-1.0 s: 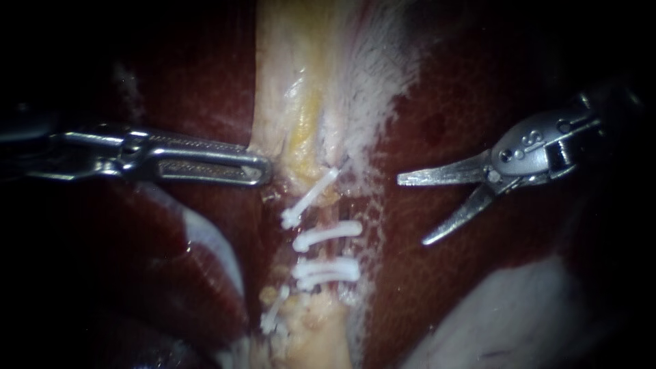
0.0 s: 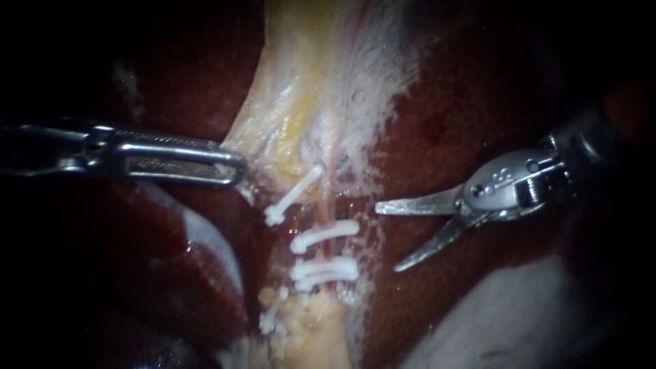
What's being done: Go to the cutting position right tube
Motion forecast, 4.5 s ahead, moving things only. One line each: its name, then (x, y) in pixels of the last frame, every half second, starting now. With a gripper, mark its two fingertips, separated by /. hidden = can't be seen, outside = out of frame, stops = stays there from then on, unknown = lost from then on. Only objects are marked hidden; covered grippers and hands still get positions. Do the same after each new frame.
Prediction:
pale yellow gallbladder tissue: (292, 96) (284, 99) (276, 102) (269, 106) stops
white surgical clip: (294, 195) (278, 196) (263, 197) (247, 199) stops
thin pink tube with white clips: (326, 242) (320, 243) (314, 243) (309, 244) stops
left gripper: (245, 163)/(243, 178) (229, 160)/(226, 177) (212, 157)/(209, 175) (196, 154)/(193, 173) (197, 155)/(194, 173) stops
right gripper: (376, 208)/(395, 270) (363, 216)/(380, 274) (350, 223)/(365, 279) (337, 231)/(350, 284) (323, 224)/(330, 274) (314, 236)/(318, 279) (308, 247)/(309, 281) (303, 256)/(303, 280) (298, 265)/(296, 279) (295, 271)/(292, 278)

